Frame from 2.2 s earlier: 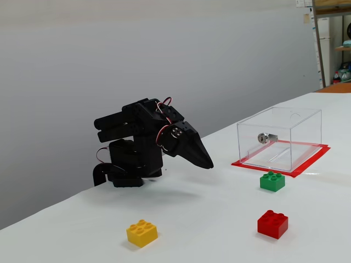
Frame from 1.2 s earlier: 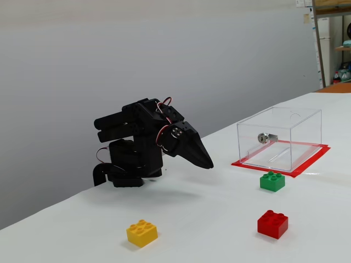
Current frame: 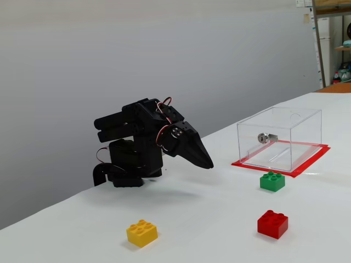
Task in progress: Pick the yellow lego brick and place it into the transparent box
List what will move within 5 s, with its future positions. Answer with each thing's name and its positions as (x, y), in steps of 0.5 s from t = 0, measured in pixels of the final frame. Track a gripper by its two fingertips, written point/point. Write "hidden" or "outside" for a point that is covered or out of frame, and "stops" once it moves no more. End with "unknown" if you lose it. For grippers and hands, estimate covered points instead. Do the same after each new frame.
gripper: (208, 178)/(208, 178) (208, 178)/(208, 178) (208, 178)/(208, 178) (211, 155)/(211, 155) (209, 130)/(201, 133) (175, 135)/(162, 138) (151, 171)/(133, 174) (153, 184)/(121, 189) (152, 193)/(125, 196) (145, 212)/(118, 214) (141, 229)/(115, 227)

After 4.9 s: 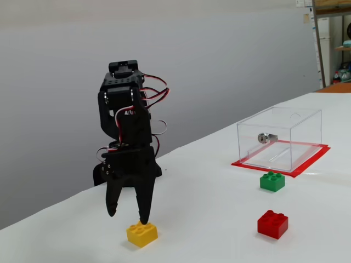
yellow lego brick: (142, 233) (142, 233) (142, 233) (142, 233) (142, 233) (144, 234) (154, 222) (186, 160) (225, 98) (250, 75) (260, 85)
gripper: (141, 226)/(115, 224) (144, 241)/(117, 237) (157, 238)/(129, 235) (156, 239)/(128, 236) (154, 247)/(127, 242) (153, 249)/(140, 246) (154, 248)/(142, 246) (186, 171)/(172, 175) (245, 82)/(235, 90) (262, 69)/(257, 76) (283, 74)/(283, 78)

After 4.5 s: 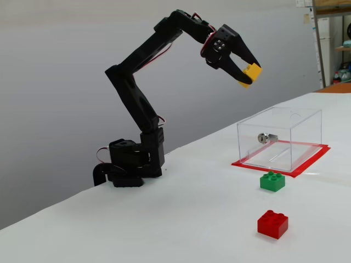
yellow lego brick: (250, 75) (260, 85) (271, 95) (281, 105) (283, 120) (286, 135) (288, 147) stops
gripper: (262, 69)/(257, 76) (283, 74)/(283, 78) (284, 88)/(287, 92) (284, 88)/(288, 94) (284, 89)/(290, 95) (287, 77)/(289, 80) (261, 69)/(261, 70) (217, 111)/(217, 111) (205, 139)/(205, 139) (203, 159)/(203, 159) (199, 175)/(199, 175)

